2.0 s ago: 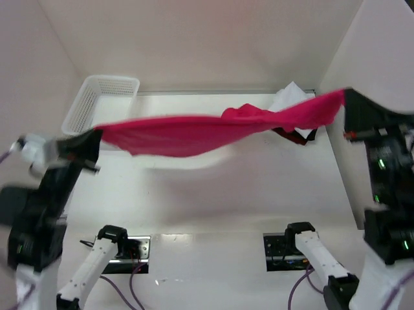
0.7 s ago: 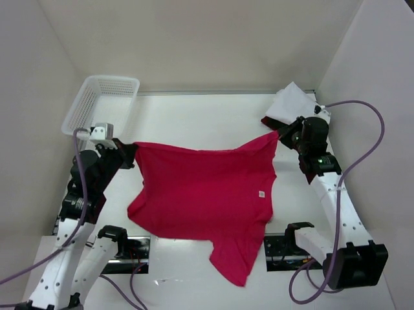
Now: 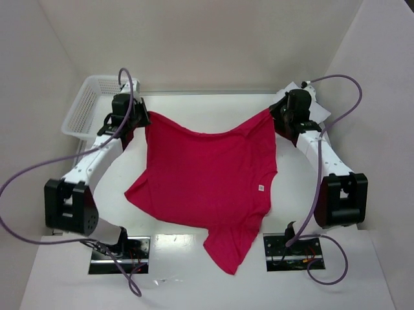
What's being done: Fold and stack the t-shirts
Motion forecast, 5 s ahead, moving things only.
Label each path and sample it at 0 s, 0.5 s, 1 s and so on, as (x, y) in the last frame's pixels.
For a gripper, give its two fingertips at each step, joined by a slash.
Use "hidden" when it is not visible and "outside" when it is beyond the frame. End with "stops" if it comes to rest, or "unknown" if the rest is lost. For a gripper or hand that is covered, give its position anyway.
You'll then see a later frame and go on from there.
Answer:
red t-shirt: (207, 183) (208, 170) (203, 170) (201, 176) (199, 177) (200, 177) (201, 180) (202, 180) (202, 180) (202, 180) (209, 178)
left gripper: (148, 113)/(149, 116) (154, 107)/(155, 110) (143, 112)/(145, 115) (142, 121)/(144, 123) (141, 120)/(142, 122) (141, 121)/(142, 124) (141, 127)/(144, 132) (144, 108)/(152, 123) (149, 109)/(158, 124) (158, 130)/(162, 134) (161, 138)/(164, 139)
right gripper: (269, 108)/(270, 110) (265, 105)/(266, 108) (258, 117)/(260, 120) (247, 143)/(249, 146) (250, 157)/(251, 160) (254, 160)/(255, 163) (255, 164)/(258, 168) (254, 155)/(266, 168) (251, 151)/(268, 165) (248, 152)/(263, 162) (258, 150)/(269, 158)

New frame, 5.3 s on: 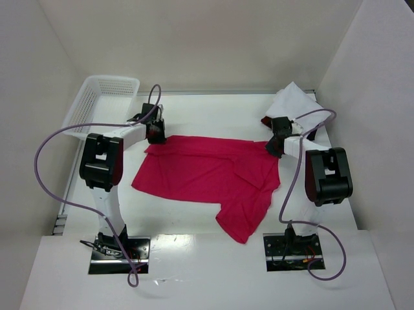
red t-shirt: (214, 176) (215, 176) (213, 177) (213, 177) (213, 177) (212, 177) (210, 175) (207, 173) stops
left gripper: (162, 140)/(165, 141) (160, 145)/(163, 145) (154, 146)/(158, 145) (153, 141)/(158, 139) (154, 145)/(158, 143) (151, 146)/(154, 144) (143, 145)/(147, 143) (140, 139)/(143, 138) (131, 137)/(146, 131) (142, 138)/(155, 133) (155, 137)/(161, 135)
right gripper: (267, 148)/(276, 156) (259, 137)/(268, 144) (252, 135)/(260, 141) (252, 136)/(260, 142) (252, 137)/(260, 143) (252, 137)/(260, 143) (252, 137)/(260, 143) (252, 138)/(260, 143) (252, 138)/(260, 143) (252, 138)/(260, 143) (251, 135)/(258, 140)

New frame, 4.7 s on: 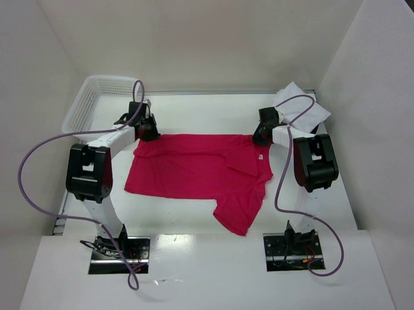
red t-shirt: (206, 172) (206, 170) (206, 165) (204, 156) stops
left gripper: (153, 138)/(160, 136) (157, 137)/(162, 135) (160, 133)/(164, 132) (154, 126)/(157, 124) (142, 128)/(162, 123) (146, 125)/(159, 148) (122, 134)/(141, 153) (119, 164)/(141, 156) (120, 181)/(141, 160) (127, 179)/(140, 165) (131, 174)/(133, 171)
right gripper: (252, 138)/(260, 143) (250, 133)/(257, 138) (247, 128)/(254, 132) (244, 116)/(252, 120) (243, 124)/(264, 134) (246, 141)/(267, 153) (230, 184)/(252, 196) (233, 198)/(253, 209) (235, 206)/(251, 213) (238, 206)/(244, 209) (239, 202)/(242, 205)

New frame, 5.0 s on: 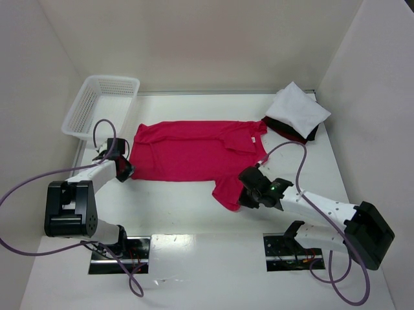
red t-shirt: (204, 155) (203, 148) (202, 144) (200, 142) (199, 140) (199, 140) (199, 140) (199, 140) (199, 140) (200, 140) (203, 145)
left gripper: (131, 174)/(133, 171) (127, 152)/(129, 150) (129, 140)/(131, 138) (134, 131)/(136, 129) (137, 123)/(139, 121) (138, 122)/(140, 120) (135, 91)/(150, 109) (156, 115)/(164, 103) (164, 131)/(173, 109) (165, 142)/(180, 126) (176, 154)/(192, 137)
right gripper: (239, 202)/(242, 205) (249, 172)/(251, 175) (253, 141)/(255, 144) (244, 123)/(246, 125) (236, 112)/(238, 114) (236, 114)/(238, 116) (231, 100)/(251, 110) (235, 112)/(256, 124) (234, 124)/(256, 136) (230, 133)/(253, 147) (233, 141)/(256, 156)

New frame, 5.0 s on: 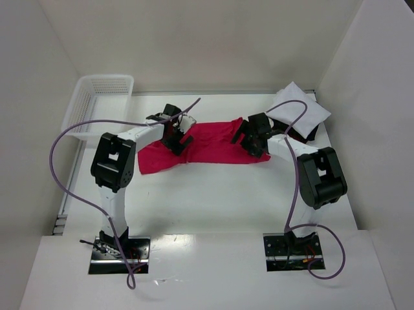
red t-shirt: (203, 146) (203, 162) (201, 170) (203, 167) (203, 165) stops
left gripper: (177, 155)/(193, 138) (184, 179)/(200, 165) (168, 191)/(193, 199) (177, 196)/(204, 203) (176, 197)/(203, 204) (174, 199)/(202, 205) (173, 201)/(201, 207) (174, 206)/(202, 213) (177, 212)/(206, 219) (185, 189)/(213, 192) (186, 188)/(216, 193)
right gripper: (233, 142)/(256, 156) (227, 139)/(250, 153) (216, 129)/(239, 141) (205, 119)/(228, 129) (201, 126)/(225, 135) (196, 133)/(222, 140) (193, 139)/(220, 145) (195, 144)/(222, 150) (195, 136)/(221, 142) (199, 117)/(224, 123) (204, 120)/(228, 125)

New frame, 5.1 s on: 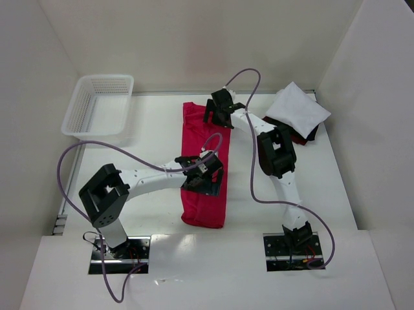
left gripper: (186, 189)/(216, 195) (184, 194)/(214, 201) (180, 200)/(210, 206) (171, 202)/(198, 201) (165, 215)/(189, 214) (171, 216)/(190, 215) (170, 217)/(188, 216) (162, 221)/(183, 217) (158, 223)/(184, 218) (165, 220)/(189, 217) (167, 220)/(191, 218)
right gripper: (205, 121)/(229, 127) (204, 121)/(228, 127) (203, 118)/(228, 124) (209, 123)/(233, 130) (213, 146)/(235, 152) (214, 172)/(236, 177) (206, 175)/(227, 179) (202, 171)/(222, 175) (205, 171)/(227, 177) (217, 177)/(242, 186) (222, 204)/(246, 211)

